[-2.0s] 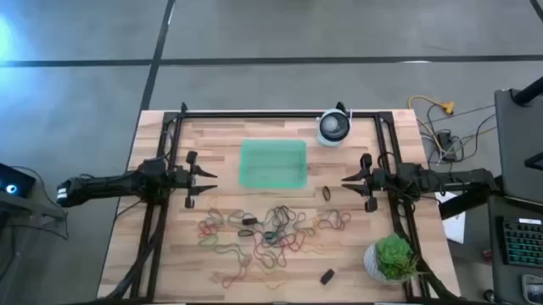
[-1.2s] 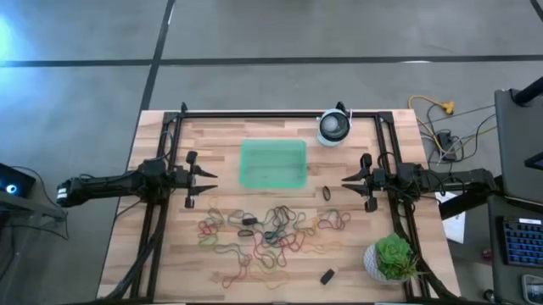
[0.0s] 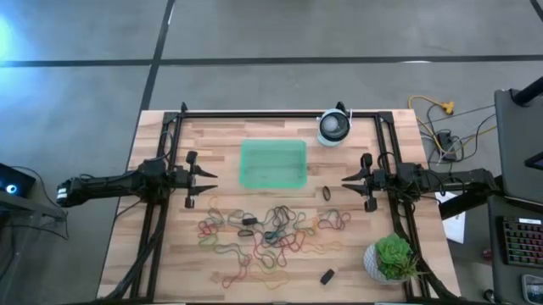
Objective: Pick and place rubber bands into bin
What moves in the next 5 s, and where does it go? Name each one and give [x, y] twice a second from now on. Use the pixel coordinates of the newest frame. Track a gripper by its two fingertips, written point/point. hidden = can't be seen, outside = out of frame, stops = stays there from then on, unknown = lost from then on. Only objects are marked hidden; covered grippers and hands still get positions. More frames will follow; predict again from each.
robot's left gripper: [219, 179]/[218, 186] [219, 179]/[218, 186] [215, 170]/[215, 178] [215, 171]/[215, 178] [219, 174]/[218, 181] [222, 191]/[219, 197] [229, 188]/[227, 195] [230, 193]/[228, 200] [227, 201]/[227, 208] [226, 211]/[225, 218] [226, 211]/[225, 218]
robot's right gripper: [341, 185]/[341, 181] [342, 184]/[341, 180] [342, 184]/[341, 181] [342, 183]/[341, 180] [343, 182]/[342, 179] [339, 197]/[338, 193] [319, 206]/[318, 202] [335, 197]/[335, 193] [332, 190]/[332, 187] [328, 199]/[328, 196] [326, 199]/[326, 196]

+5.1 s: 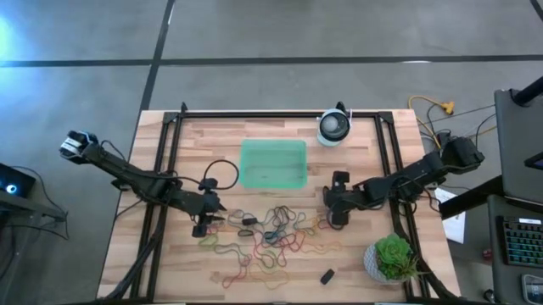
black rubber band: [327, 193] [327, 195] [312, 186] [299, 171] [287, 159] [274, 164] stops
robot's left gripper: [226, 211]/[225, 218] [226, 211]/[225, 218] [227, 209]/[226, 217] [229, 207]/[228, 214] [230, 207]/[229, 214] [229, 207]/[228, 214] [244, 218]/[243, 225] [247, 213]/[246, 220] [249, 219]/[248, 225] stops
robot's right gripper: [327, 198]/[327, 195] [328, 199]/[328, 199] [311, 192]/[311, 192] [294, 165]/[294, 165] [285, 165]/[285, 163] [284, 169]/[285, 161] [293, 196]/[292, 187] [315, 224]/[314, 217] [324, 233]/[323, 225] stops

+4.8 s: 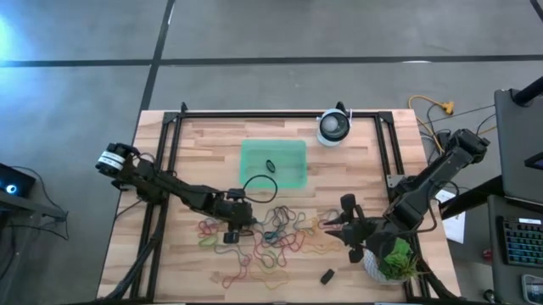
black rubber band: [249, 221] [251, 221] [251, 222] [251, 223] [251, 223] [251, 221] [253, 216] [262, 197] [259, 168] [258, 150] hidden
robot's left gripper: [249, 221]/[249, 223] [251, 220]/[250, 222] [250, 222]/[249, 224] [249, 223]/[249, 225] [249, 223]/[249, 225] [249, 223]/[249, 223] [252, 219]/[252, 219] [262, 193]/[262, 193] [259, 155]/[259, 155] [257, 152]/[258, 154] [249, 159]/[249, 161]
robot's right gripper: [325, 230]/[324, 225] [325, 230]/[324, 226] [325, 230]/[324, 226] [325, 232]/[325, 228] [329, 239]/[328, 235] stops

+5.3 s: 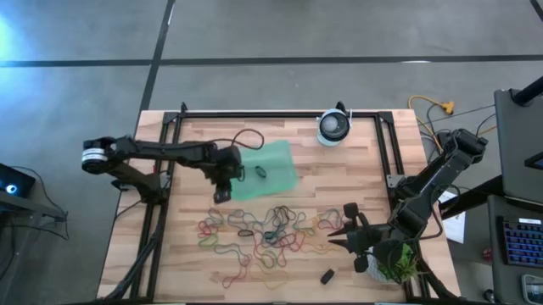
black rubber band: hidden hidden [236, 170] [240, 169] [245, 167] stops
green plastic bin: [260, 170] [258, 174] [259, 173] [263, 171] [270, 169] stops
robot's left gripper: [230, 189]/[231, 191] [234, 177]/[234, 180] [224, 188]/[224, 191] [238, 175]/[238, 177] [222, 193]/[223, 196] [216, 202]/[216, 204] stops
robot's right gripper: [328, 240]/[328, 236] [328, 240]/[328, 236] [328, 240]/[327, 236] [328, 240]/[327, 236] [335, 262]/[333, 257] [323, 275]/[321, 270] [321, 282]/[318, 273] [325, 284]/[322, 272] [327, 285]/[324, 273] [328, 281]/[325, 273] [323, 273]/[323, 273]

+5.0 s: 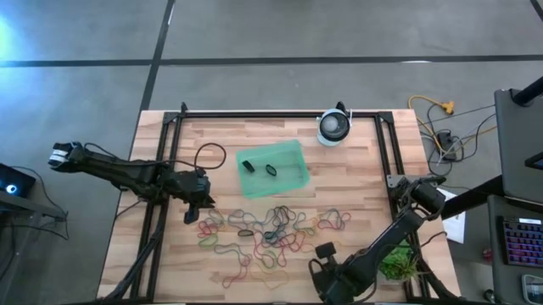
black rubber band: hidden [305, 253] [286, 202] [275, 172] hidden [271, 184] stops
robot's left gripper: [215, 203]/[214, 206] [215, 201]/[215, 204] [220, 199]/[220, 201] [221, 198]/[221, 201] [221, 198]/[221, 201] [228, 208]/[228, 211] [238, 223]/[237, 225] [247, 235]/[246, 238] stops
robot's right gripper: [323, 273]/[323, 273] [303, 247]/[303, 247] [287, 188]/[287, 188] [282, 160]/[282, 160] [278, 162]/[278, 160] [283, 173]/[282, 165] [310, 192]/[310, 185] [334, 200]/[335, 193] [332, 203]/[333, 196] stops

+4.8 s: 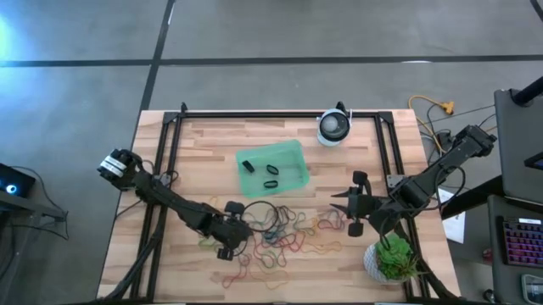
black rubber band: [245, 233] [245, 233] [246, 232] [247, 231] [253, 217] [260, 169] [263, 167] [267, 174] stops
robot's left gripper: [245, 234]/[245, 237] [246, 233]/[245, 236] [246, 233]/[245, 236] [247, 233]/[247, 233] [260, 214]/[260, 214] [263, 170]/[263, 170] [264, 164]/[264, 167] [260, 161]/[260, 167] [239, 187]/[238, 193] [234, 201]/[232, 207] [235, 203]/[233, 209]
robot's right gripper: [331, 203]/[331, 197] [331, 203]/[331, 198] [331, 203]/[331, 198] [331, 203]/[331, 198] [331, 203]/[331, 198] [330, 204]/[331, 199] [330, 204]/[330, 200] [325, 215]/[325, 210] [314, 230]/[314, 226] [304, 234]/[303, 230] [303, 232]/[302, 228]

